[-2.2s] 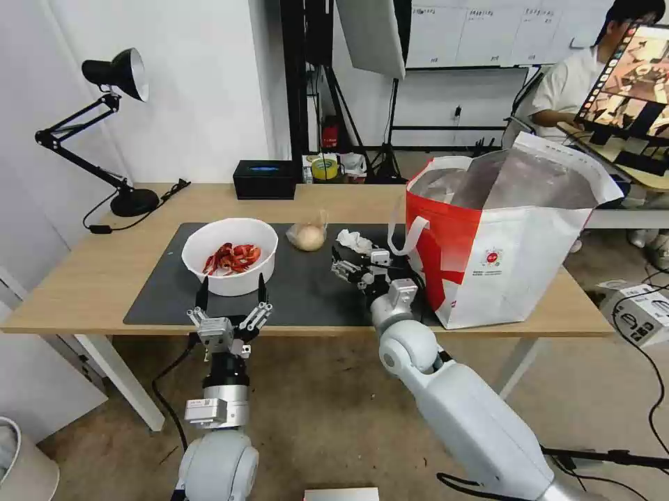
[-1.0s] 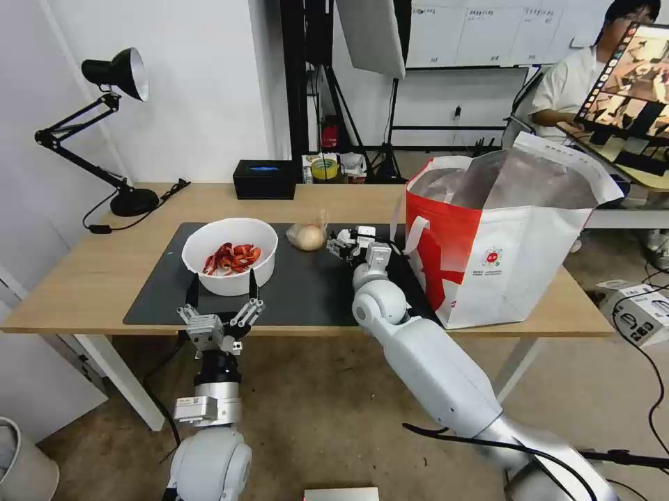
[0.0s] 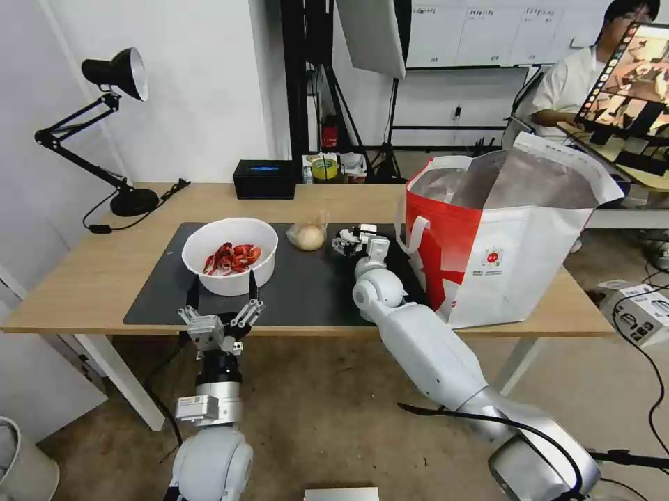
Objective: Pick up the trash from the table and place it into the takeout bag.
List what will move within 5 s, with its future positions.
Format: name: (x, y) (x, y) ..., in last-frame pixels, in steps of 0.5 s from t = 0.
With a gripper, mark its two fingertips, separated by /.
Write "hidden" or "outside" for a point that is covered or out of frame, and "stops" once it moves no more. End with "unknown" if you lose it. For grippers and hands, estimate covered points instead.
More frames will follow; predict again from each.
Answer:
crumpled white tissue: (353, 241) (353, 241) (352, 240) (350, 238) (350, 236) (348, 234) (341, 228) (323, 206) (313, 161) (323, 103) (386, 88)
robot's right gripper: (374, 237)/(339, 234) (374, 236)/(340, 233) (371, 241)/(337, 240) (361, 241)/(340, 240) (355, 242)/(352, 242) (354, 242)/(354, 242) (346, 234)/(346, 234) (326, 213)/(326, 213) (314, 168)/(314, 168) (326, 113)/(325, 113) (378, 87)/(378, 87)

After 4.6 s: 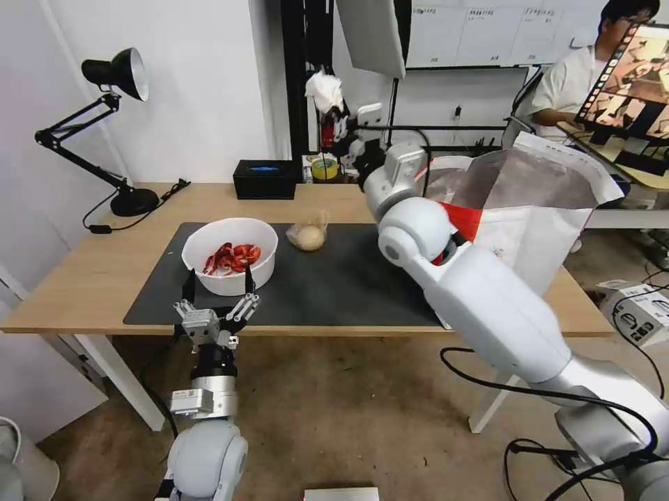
crumpled white tissue: (325, 92) (401, 87) (472, 84) (477, 109) (482, 135) (482, 152) (483, 165) hidden hidden hidden hidden
robot's left gripper: (193, 273)/(249, 267) (197, 274)/(253, 269) (208, 277)/(265, 272) stops
robot's right gripper: (334, 102)/(334, 102) (394, 85)/(394, 85) (486, 102)/(486, 102) (494, 143)/(494, 143) (492, 150)/(491, 150) (496, 159)/(484, 158) (518, 162)/(475, 157) (524, 164)/(468, 158) (503, 129)/(446, 127) (485, 156)/(429, 161) (475, 215)/(420, 218)

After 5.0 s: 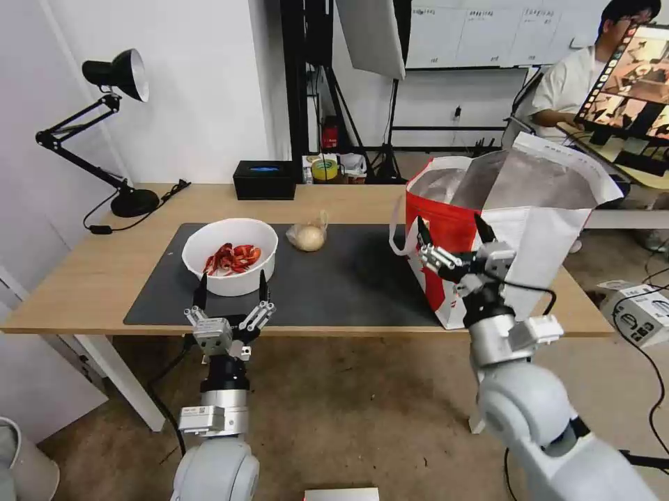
robot's left gripper: (205, 278)/(264, 273) (203, 279)/(262, 275) (201, 282)/(260, 277) (198, 295)/(255, 289) (198, 294)/(255, 289) (192, 291)/(250, 285) (195, 290)/(253, 285) stops
robot's right gripper: (475, 215)/(420, 218) (471, 244)/(415, 250) (469, 274)/(414, 278) (466, 287)/(412, 292) (466, 286)/(412, 291) (460, 289)/(406, 294) (438, 274)/(385, 284) (417, 270)/(370, 281) (400, 246)/(355, 257) (379, 238)/(336, 246) (367, 228)/(327, 235)

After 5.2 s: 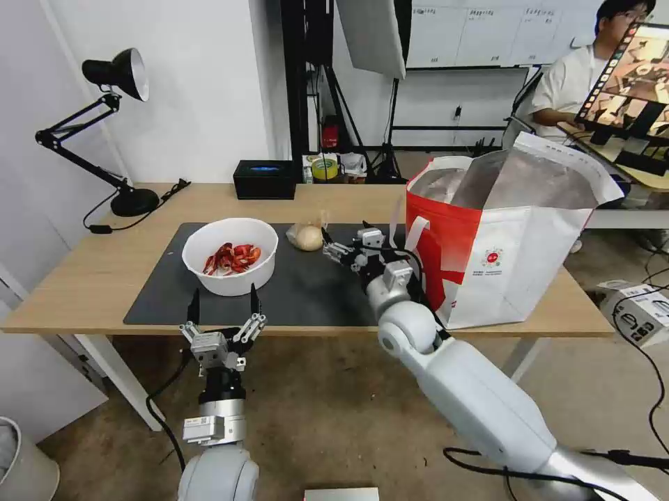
robot's right gripper: (362, 222)/(322, 228) (351, 217)/(313, 223) (342, 219)/(305, 224) (334, 224)/(299, 229) (333, 227)/(299, 232) (330, 229)/(296, 234) (332, 231)/(299, 237) (327, 230)/(297, 236) (317, 229)/(305, 232) (312, 234)/(312, 234) (312, 225)/(311, 225)

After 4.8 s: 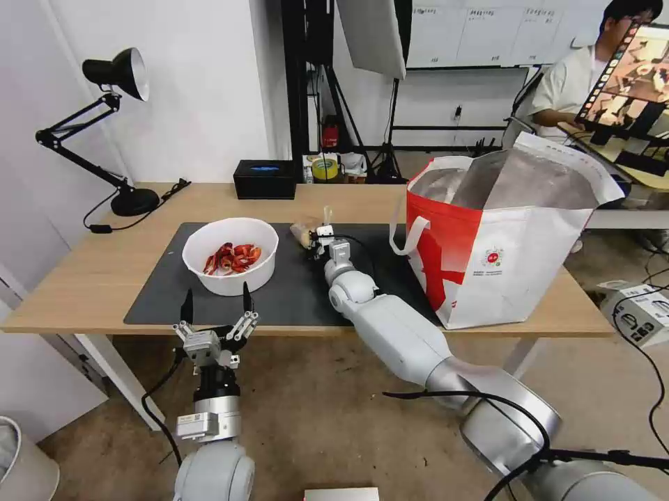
bun in clear plastic bag: (309, 232) (300, 212) (284, 187) (274, 154) (296, 105) (347, 85) (393, 101) (437, 126) (481, 151) hidden hidden
robot's left gripper: (190, 293)/(246, 285) (189, 292)/(245, 283) (184, 289)/(242, 280) (179, 289)/(237, 280) (180, 288)/(238, 279) (182, 288)/(240, 280) (189, 287)/(248, 279) (196, 289)/(255, 282) (205, 290)/(265, 284) stops
robot's right gripper: (312, 231)/(312, 231) (305, 216)/(305, 216) (286, 181)/(286, 182) (277, 154)/(276, 154) (296, 111)/(296, 111) (354, 83)/(354, 83) (427, 76)/(426, 76) (468, 109)/(468, 109) (492, 147)/(491, 147) (485, 157)/(484, 157) (492, 162)/(475, 161)

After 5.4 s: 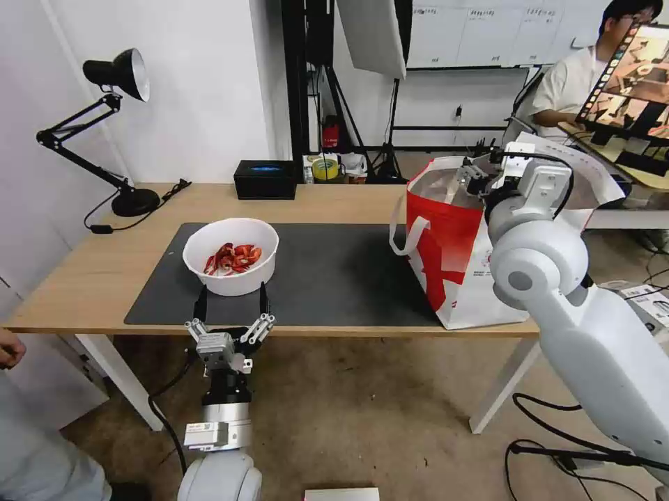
robot's left gripper: (204, 290)/(264, 285) (205, 289)/(264, 284) (204, 290)/(263, 285) (201, 289)/(262, 284) (201, 290)/(261, 284) (199, 292)/(258, 286) (199, 293)/(257, 287) (203, 297)/(260, 291) (198, 295)/(256, 289) (186, 284)/(245, 276) (187, 267)/(242, 259)
robot's right gripper: (507, 163)/(466, 160) (493, 140)/(436, 140) (483, 168)/(426, 173) (498, 210)/(438, 215) (507, 257)/(447, 259) (493, 282)/(436, 283) (490, 283)/(434, 285) (490, 285)/(435, 287) (488, 287)/(432, 290) stops

